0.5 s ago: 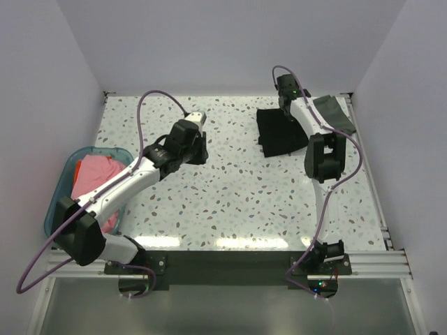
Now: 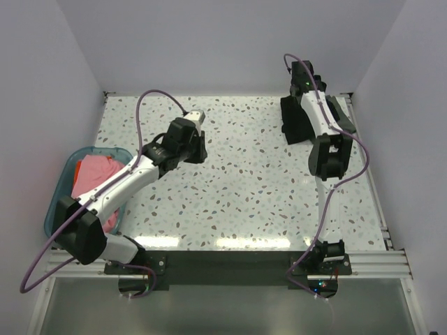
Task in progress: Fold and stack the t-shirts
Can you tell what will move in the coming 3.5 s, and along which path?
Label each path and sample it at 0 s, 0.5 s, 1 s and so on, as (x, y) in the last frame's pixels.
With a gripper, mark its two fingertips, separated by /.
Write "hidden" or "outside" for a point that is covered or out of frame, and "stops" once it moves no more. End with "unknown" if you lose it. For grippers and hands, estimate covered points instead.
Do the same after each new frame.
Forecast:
folded black t-shirt: (308, 119) (313, 117) (317, 116) (321, 118) (325, 120) stops
robot's left gripper: (202, 154)/(206, 154) (203, 156)/(207, 157) (203, 158)/(207, 159) (203, 160)/(208, 161) (204, 162)/(209, 162) (204, 161)/(209, 162) (195, 179)/(200, 179) unknown
robot's right gripper: (320, 97)/(321, 97) (322, 95)/(323, 94) (326, 88)/(326, 88) (333, 92)/(333, 92) (339, 99)/(362, 94) (287, 105)/(311, 104) (244, 167)/(267, 165) unknown

